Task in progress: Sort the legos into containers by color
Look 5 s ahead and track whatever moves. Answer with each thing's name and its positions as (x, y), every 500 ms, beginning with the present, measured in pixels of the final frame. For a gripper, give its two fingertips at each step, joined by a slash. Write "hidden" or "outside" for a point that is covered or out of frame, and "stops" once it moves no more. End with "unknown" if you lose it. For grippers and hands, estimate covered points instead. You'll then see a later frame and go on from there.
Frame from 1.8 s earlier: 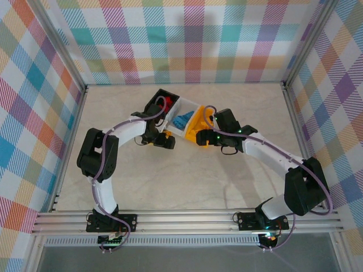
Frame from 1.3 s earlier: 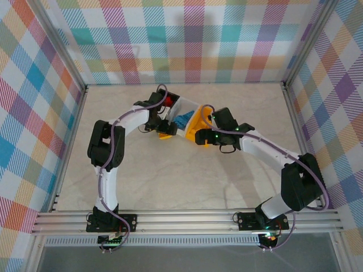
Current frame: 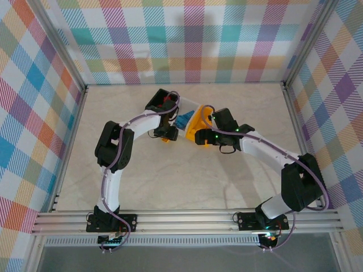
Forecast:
small blue lego brick: hidden hidden (165, 129) hidden hidden hidden hidden (165, 132) (166, 148) stops
black bin with red legos: (162, 105) (162, 105) (162, 105) (162, 105) (162, 105) (162, 105) (162, 106) (161, 107) (160, 111) (163, 113) (163, 113)
robot's left gripper: (163, 136)/(173, 138) (161, 142)/(166, 143) (169, 123)/(175, 124) (198, 125)/(204, 126) (192, 122)/(206, 125) (150, 138)/(165, 136) (150, 140)/(164, 138) (146, 142)/(160, 140) (143, 143)/(158, 141) (153, 147)/(167, 146) (159, 146)/(172, 147)
robot's right gripper: (198, 138)/(214, 138) (197, 138)/(214, 138) (204, 131)/(221, 131) (220, 120)/(238, 123) (211, 128)/(230, 132) (204, 136)/(222, 141) (211, 122)/(222, 126) (218, 121)/(220, 122) (219, 121)/(221, 122) (223, 121)/(225, 122) (218, 119)/(228, 123)

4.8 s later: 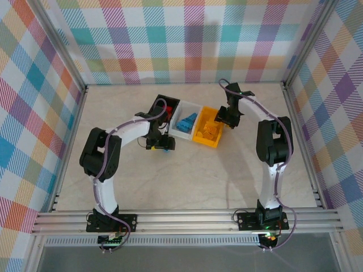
small blue lego brick: (166, 148) (166, 148) (166, 148) (166, 148) (166, 148) (166, 148) (164, 149) hidden hidden (184, 115) (184, 115)
robot's left gripper: (157, 149)/(171, 149) (162, 147)/(173, 148) (162, 148)/(169, 148) (169, 126)/(177, 126) (165, 136)/(177, 137) (160, 144)/(172, 146) (161, 148)/(170, 150) (163, 148)/(168, 149) (180, 112)/(187, 113) (177, 115)/(191, 116) (158, 114)/(178, 115)
robot's right gripper: (218, 122)/(226, 126) (220, 118)/(231, 122) (222, 121)/(232, 125) (225, 129)/(236, 134) (226, 135)/(236, 139) (224, 137)/(234, 142) (224, 137)/(234, 142) (222, 136)/(233, 142) (223, 135)/(234, 140) (222, 132)/(234, 137) (215, 125)/(231, 131)

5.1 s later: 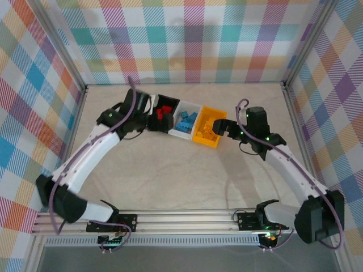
robot's left gripper: (150, 121)/(171, 122) (132, 132)/(154, 134) (124, 129)/(147, 130) (114, 132)/(136, 130) (105, 131)/(128, 130) (109, 137)/(130, 136) (118, 133)/(137, 133) (118, 137)/(137, 136) (115, 134)/(133, 133) stops
robot's right gripper: (214, 125)/(230, 128) (217, 117)/(235, 117) (239, 116)/(260, 113) (238, 127)/(257, 125) (235, 129)/(254, 127) (233, 129)/(252, 127) (233, 128)/(250, 126) (230, 130)/(247, 126) (231, 140)/(249, 135) (240, 134)/(258, 133) (238, 128)/(256, 127)

